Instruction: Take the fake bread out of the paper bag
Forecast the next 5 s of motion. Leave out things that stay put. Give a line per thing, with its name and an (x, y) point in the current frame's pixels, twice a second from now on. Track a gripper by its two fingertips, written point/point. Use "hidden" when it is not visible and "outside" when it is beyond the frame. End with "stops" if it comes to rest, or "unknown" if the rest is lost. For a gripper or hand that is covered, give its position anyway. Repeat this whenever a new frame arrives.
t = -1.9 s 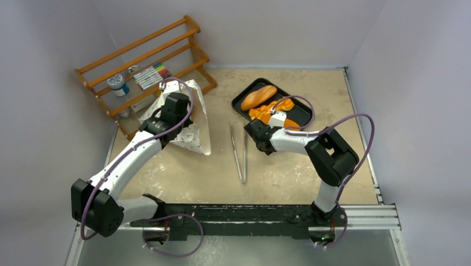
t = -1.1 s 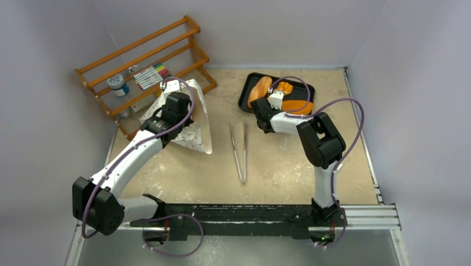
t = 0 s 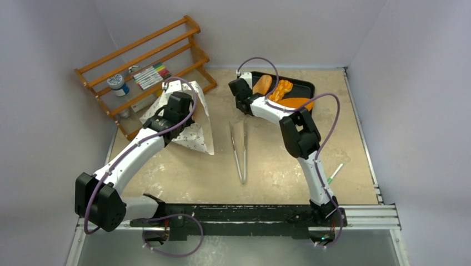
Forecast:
black baking tray: (278, 93) (278, 94) (277, 94) (277, 94) (273, 93) (267, 92) stops
oblong bread loaf: (261, 90) (261, 90) (260, 90) (259, 90) (256, 89) (249, 89) stops
braided bread: (277, 95) (277, 95) (277, 96) (277, 95) (273, 93) (266, 92) stops
flat oval orange bread: (296, 104) (296, 105) (296, 105) (295, 105) (291, 102) (285, 100) stops
robot's right gripper: (244, 102)/(247, 102) (242, 100)/(246, 100) (239, 99)/(243, 98) (238, 102)/(242, 101) (235, 101)/(238, 100) (226, 104)/(232, 102) (227, 93)/(235, 91) (229, 123)/(240, 119) (225, 149)/(241, 143) (227, 155)/(244, 151) (232, 161)/(250, 157)

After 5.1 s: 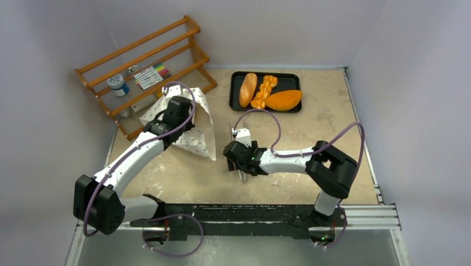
metal tongs: (240, 152) (240, 152) (241, 150) (250, 148) (250, 148) (245, 150) (237, 156) (229, 161) (225, 160) (221, 159) (219, 159)
robot's right gripper: (233, 162)/(250, 159) (236, 160)/(246, 158) (238, 157)/(246, 155) (247, 155)/(254, 154) (250, 152)/(257, 149) (245, 157)/(251, 153) (238, 165)/(244, 160) (232, 169)/(238, 163) (228, 171)/(235, 165) (225, 171)/(232, 165) (221, 168)/(228, 162)

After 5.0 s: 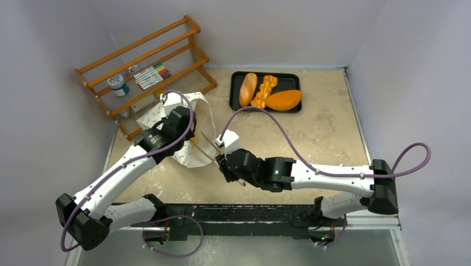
metal tongs: (219, 159) (213, 159) (213, 164) (213, 168) (214, 169) (216, 170) stops
robot's right gripper: (221, 168)/(228, 162) (215, 169)/(222, 162) (212, 167)/(220, 160) (209, 166)/(219, 157) (211, 182)/(223, 170) (221, 188)/(231, 175) (226, 182)/(235, 173) (222, 181)/(231, 172) (223, 179)/(227, 174) (219, 179)/(223, 174) (224, 180)/(229, 175)

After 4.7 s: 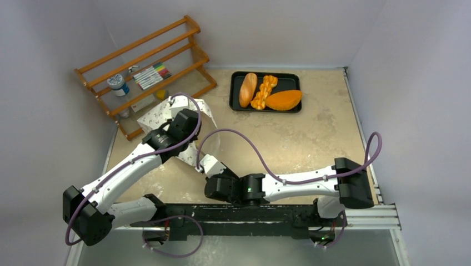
metal tongs: (218, 170) (219, 170) (221, 169) (218, 171) (217, 172) (219, 174) (221, 176) (222, 179) stops
robot's left gripper: (187, 131)/(188, 131) (185, 133)/(185, 133) (183, 133)/(184, 133) (184, 132)/(184, 132) (187, 134)/(187, 134) (188, 141)/(189, 141) (190, 142)/(190, 142) stops
robot's right gripper: (221, 179)/(225, 174) (228, 180)/(233, 175) (230, 180)/(234, 175) (223, 186)/(229, 180) (221, 187)/(230, 178) (225, 189)/(234, 181) (227, 192)/(236, 184) (227, 187)/(236, 180) (228, 182)/(237, 175) (224, 180)/(233, 173) (221, 186)/(230, 179)

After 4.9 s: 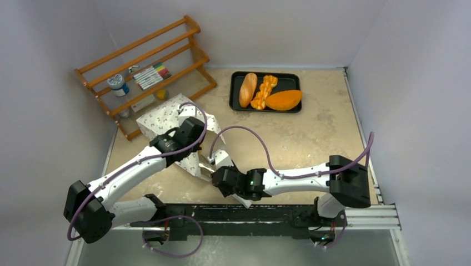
robot's right gripper: (221, 185)/(230, 178) (225, 188)/(232, 182) (231, 178)/(238, 173) (231, 172)/(239, 167) (227, 175)/(238, 167) (224, 182)/(234, 173) (227, 186)/(237, 177) (226, 185)/(233, 178) (222, 185)/(230, 177) (218, 180)/(227, 173) (217, 179)/(225, 171)

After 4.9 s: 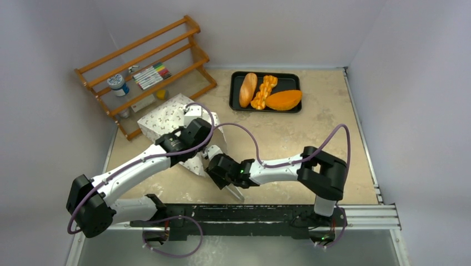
patterned white paper bag: (184, 134) (183, 133) (183, 133) (183, 132) (187, 130) (192, 127) (196, 126) (197, 126) (199, 125) stops
metal tongs: (220, 174) (224, 171) (228, 168) (232, 166) (240, 166) (247, 165) (252, 168) (254, 166) (259, 165) (263, 165) (265, 156)
small round orange bun: hidden hidden hidden hidden (219, 135) (227, 132) (232, 135) (234, 137) (238, 138) (242, 138) (247, 124)
robot's left gripper: (196, 142)/(197, 142) (192, 140)/(193, 140) (191, 139)/(191, 139) (191, 137)/(192, 137) (196, 132)/(197, 132) (202, 124)/(203, 124) (208, 123)/(208, 123) stops
robot's right gripper: (217, 179)/(226, 171) (217, 175)/(220, 172) (219, 175)/(223, 172) (230, 170)/(234, 167) (239, 169)/(243, 166) (245, 170)/(249, 167) (250, 171)/(254, 168) (252, 169)/(257, 166) (253, 167)/(258, 165) (260, 168)/(265, 165) (263, 158)/(268, 156)

